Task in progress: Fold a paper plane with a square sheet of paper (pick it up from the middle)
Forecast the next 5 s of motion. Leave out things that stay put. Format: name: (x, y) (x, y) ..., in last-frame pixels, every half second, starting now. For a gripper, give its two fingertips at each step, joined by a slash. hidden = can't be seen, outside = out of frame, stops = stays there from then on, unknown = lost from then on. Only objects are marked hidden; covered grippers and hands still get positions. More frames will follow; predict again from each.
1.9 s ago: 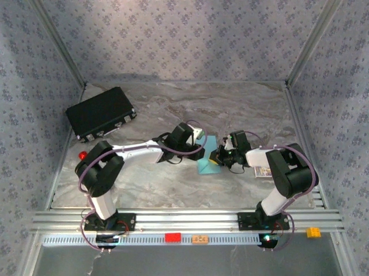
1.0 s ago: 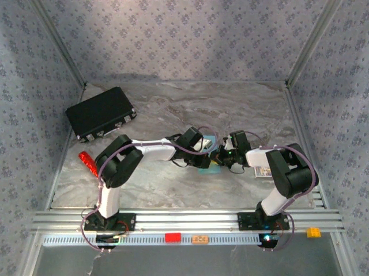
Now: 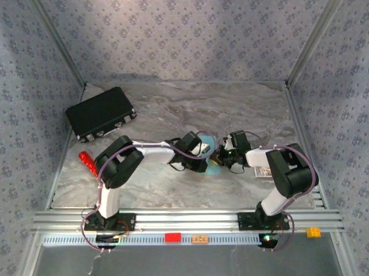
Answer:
robot's left gripper: (205, 170)/(205, 170) (201, 173)/(202, 173) (200, 174)/(200, 174) (206, 165)/(206, 165) (204, 168)/(204, 168) (204, 168)/(204, 168) (204, 168)/(204, 168) (204, 168)/(204, 168) (205, 166)/(205, 166) (209, 164)/(210, 164) (205, 167)/(207, 168)
robot's right gripper: (209, 159)/(210, 159) (209, 159)/(210, 159) (209, 159)/(210, 159) (209, 159)/(210, 159) (209, 155)/(209, 156) (209, 159)/(210, 160) (218, 151)/(218, 151) (211, 153)/(211, 153) (212, 157)/(213, 157) stops

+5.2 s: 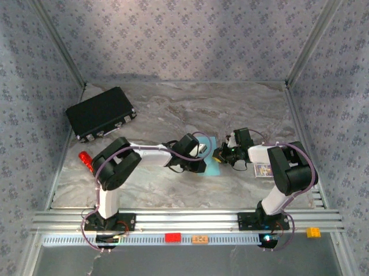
robot's left gripper: (203, 170)/(205, 170) (200, 173)/(201, 173) (201, 173)/(202, 173) (202, 173)/(202, 173) (202, 173)/(202, 173) (201, 174)/(201, 174) (199, 172)/(199, 172) (205, 162)/(205, 162) (203, 163)/(203, 163) (202, 167)/(202, 167) (202, 161)/(202, 161)
robot's right gripper: (212, 156)/(212, 157) (212, 157)/(212, 157) (212, 156)/(213, 157) (209, 153)/(210, 153) (208, 161)/(209, 161) (209, 161)/(209, 161) (209, 160)/(209, 160) (209, 160)/(209, 160) (214, 156)/(214, 156) (219, 149)/(221, 150) (215, 162)/(219, 165)

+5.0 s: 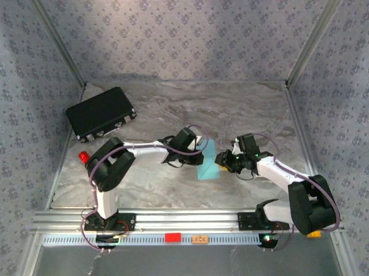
robot's left gripper: (202, 161)/(202, 161) (200, 164)/(200, 164) (200, 164)/(200, 164) (200, 164)/(200, 164) (200, 164)/(200, 164) (200, 164)/(200, 164) (201, 164)/(201, 164) (201, 164)/(201, 164) (199, 164)/(200, 164) (188, 152)/(192, 152) (158, 146)/(166, 144)
robot's right gripper: (215, 162)/(219, 165) (213, 167)/(218, 171) (212, 169)/(218, 172) (212, 170)/(219, 175) (210, 168)/(216, 173) (208, 158)/(215, 162) (209, 156)/(214, 160) (211, 157)/(214, 160) (212, 158)/(213, 158) (218, 142)/(218, 142) (223, 147)/(224, 146)

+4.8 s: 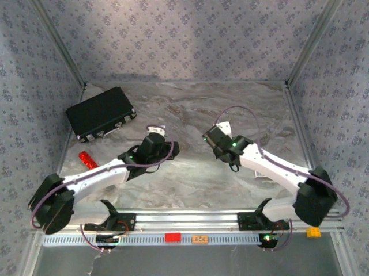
robot's left gripper: (171, 146)/(177, 145) (145, 146)/(154, 143) (148, 150)/(157, 147) (182, 154)/(189, 153) (189, 158)/(196, 157) (192, 160)/(198, 158) (195, 160)/(200, 158) (196, 161)/(200, 160) (197, 161)/(197, 161) stops
robot's right gripper: (227, 145)/(227, 145) (205, 158)/(207, 157) (201, 153)/(208, 154) (212, 155)/(214, 155) (211, 160)/(212, 160) (211, 160)/(212, 160) (211, 160)/(212, 160) (211, 160)/(212, 160) (211, 159)/(212, 160) (211, 157)/(214, 160) (206, 155)/(213, 156)

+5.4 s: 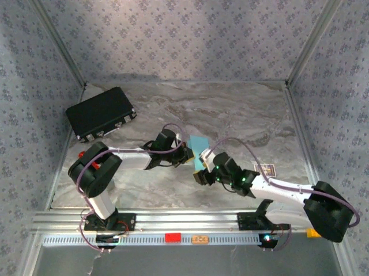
light blue paper sheet: (201, 154) (201, 154) (201, 154) (201, 154) (200, 154) (198, 157) (196, 163) stops
robot's left gripper: (194, 156)/(194, 156) (195, 157)/(195, 157) (195, 157)/(195, 157) (195, 157)/(195, 157) (190, 160)/(194, 157) (181, 148)/(185, 146) (192, 144)/(193, 144) (192, 149)/(192, 149) stops
robot's right gripper: (195, 172)/(203, 165) (193, 178)/(200, 168) (195, 171)/(199, 165) (196, 170)/(199, 166) (199, 168)/(200, 168) (191, 167)/(192, 167) (191, 171)/(191, 171) (193, 170)/(193, 170) (197, 165)/(197, 165) stops

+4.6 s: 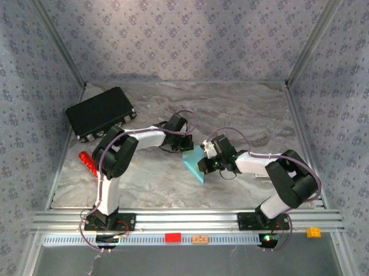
robot's left gripper: (192, 149)/(192, 149) (192, 149)/(192, 149) (192, 149)/(192, 149) (192, 149)/(192, 149) (189, 145)/(192, 145) (188, 158)/(188, 158) (194, 164)/(194, 164) stops
robot's right gripper: (198, 167)/(198, 167) (198, 167)/(198, 166) (197, 167)/(198, 167) (198, 167)/(198, 167) (198, 167)/(198, 167) (198, 166)/(198, 166) (198, 166)/(198, 166) (198, 166)/(199, 165) (200, 159)/(205, 159) (192, 176)/(193, 176) (193, 176)/(194, 176)

